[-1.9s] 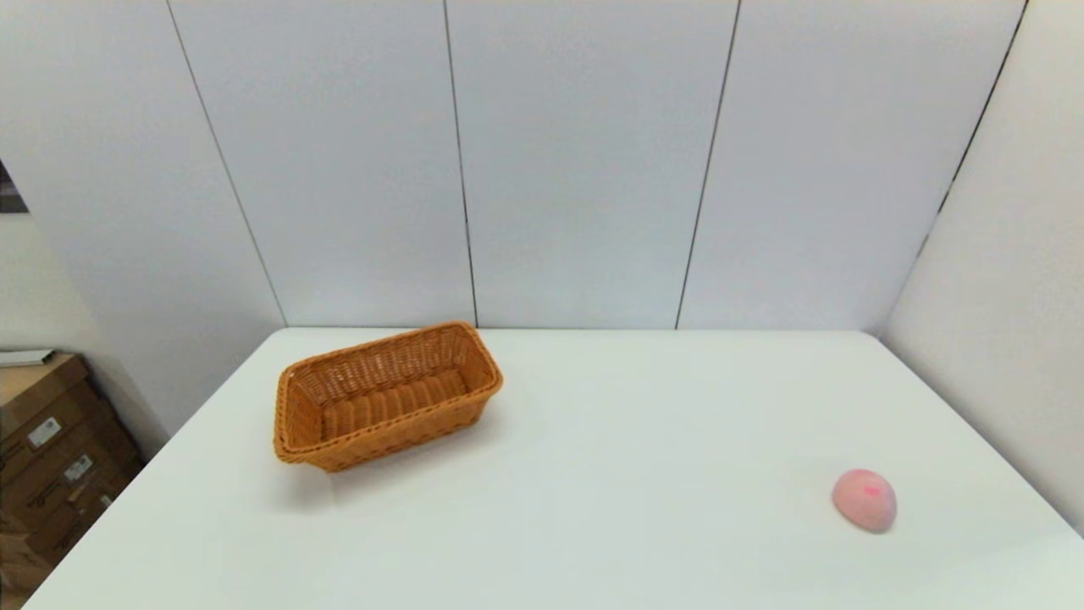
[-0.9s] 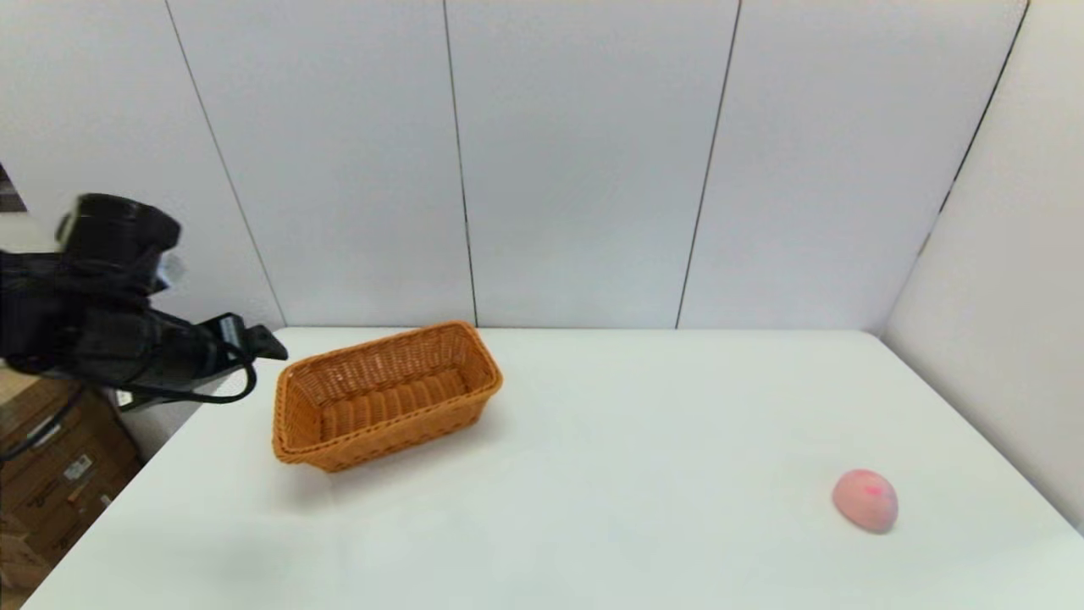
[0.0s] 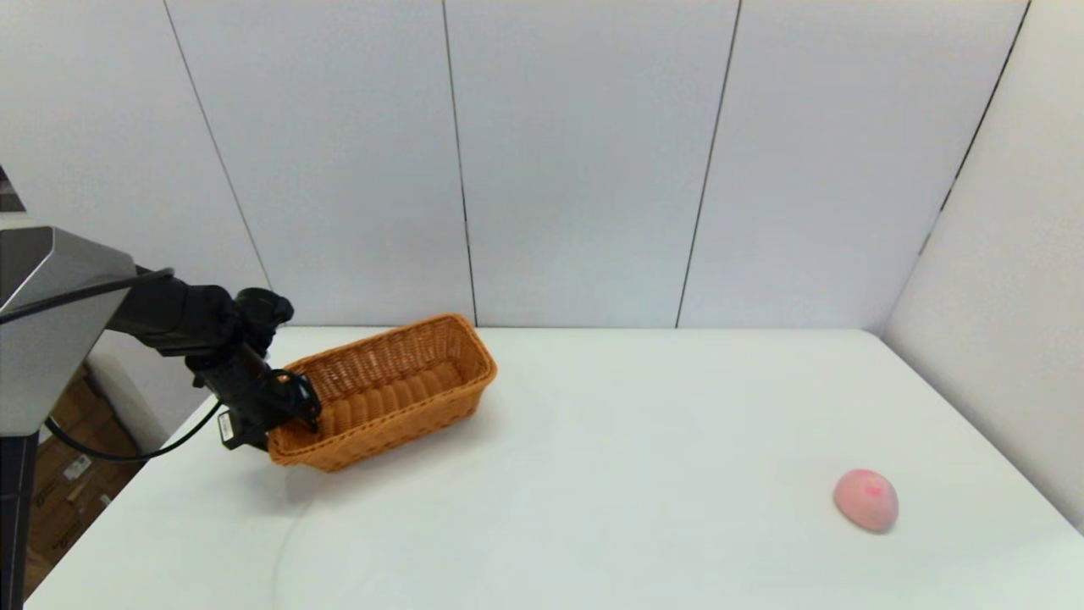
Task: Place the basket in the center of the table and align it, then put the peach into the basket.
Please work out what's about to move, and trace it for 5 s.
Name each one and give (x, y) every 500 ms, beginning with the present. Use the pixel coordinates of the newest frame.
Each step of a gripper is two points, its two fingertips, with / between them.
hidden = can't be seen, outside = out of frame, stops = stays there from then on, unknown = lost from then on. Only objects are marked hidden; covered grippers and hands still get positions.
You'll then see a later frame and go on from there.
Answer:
brown wicker basket: (383, 391) (387, 393) (443, 407) (525, 429) (605, 419) (616, 455) stops
left gripper: (291, 439)/(317, 430) (299, 430)/(321, 421) (350, 427)/(371, 419) (422, 427)/(446, 420) (493, 420)/(515, 413) (507, 443)/(528, 436) (430, 442)/(433, 429) (330, 435)/(312, 414) (230, 452)/(193, 425) outside outside

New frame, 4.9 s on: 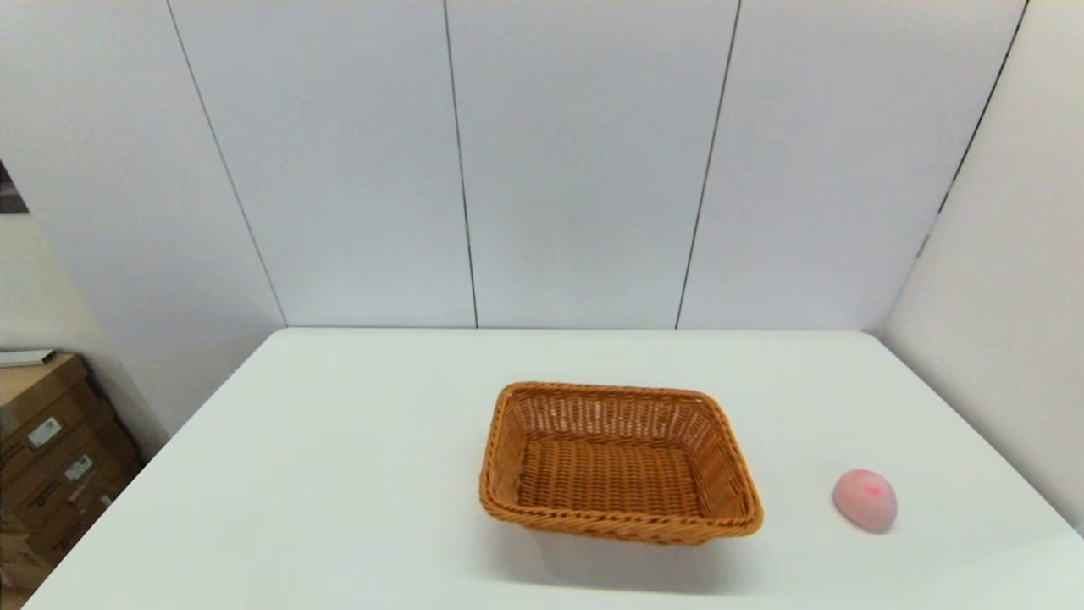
pink peach: (865, 500) (865, 500) (865, 500) (865, 500) (865, 500) (865, 500) (867, 496) (869, 485) (820, 438) (727, 433) (694, 443)
right gripper: outside outside outside outside outside (835, 473)/(891, 457) (848, 487)/(885, 471) (857, 479)/(884, 465) (814, 434)/(833, 422) (721, 430)/(740, 417) (710, 417)/(736, 402)

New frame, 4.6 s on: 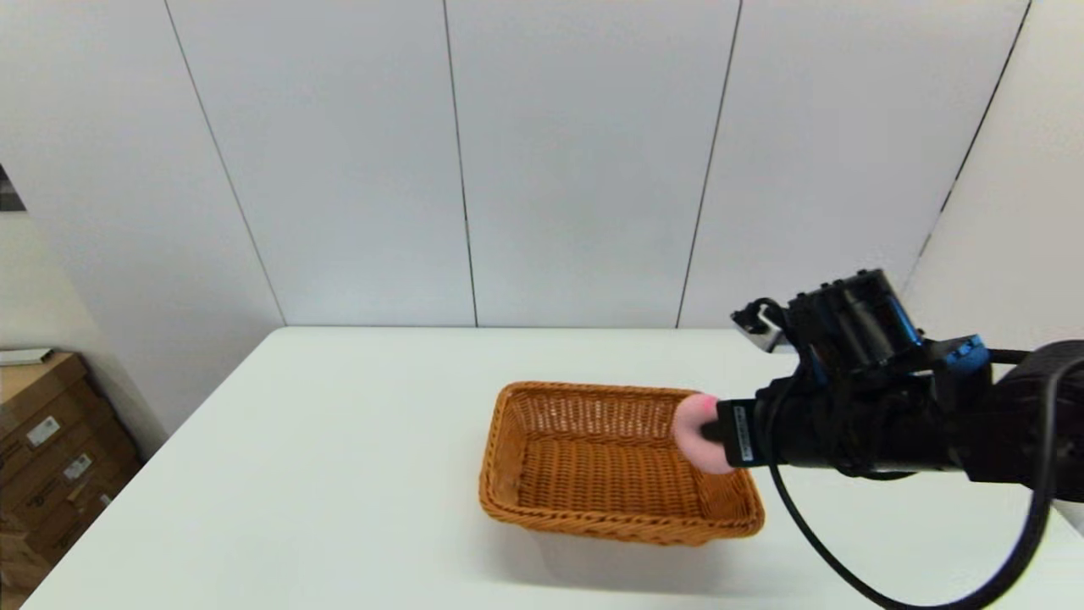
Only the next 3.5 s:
pink peach: (708, 434) (690, 446) (672, 458) (655, 469) stops
right gripper: (701, 430)/(720, 417) (712, 414)/(740, 398) (722, 398)/(760, 380) (739, 384)/(786, 365) (847, 402)/(892, 399) (982, 463)/(1062, 456) outside outside

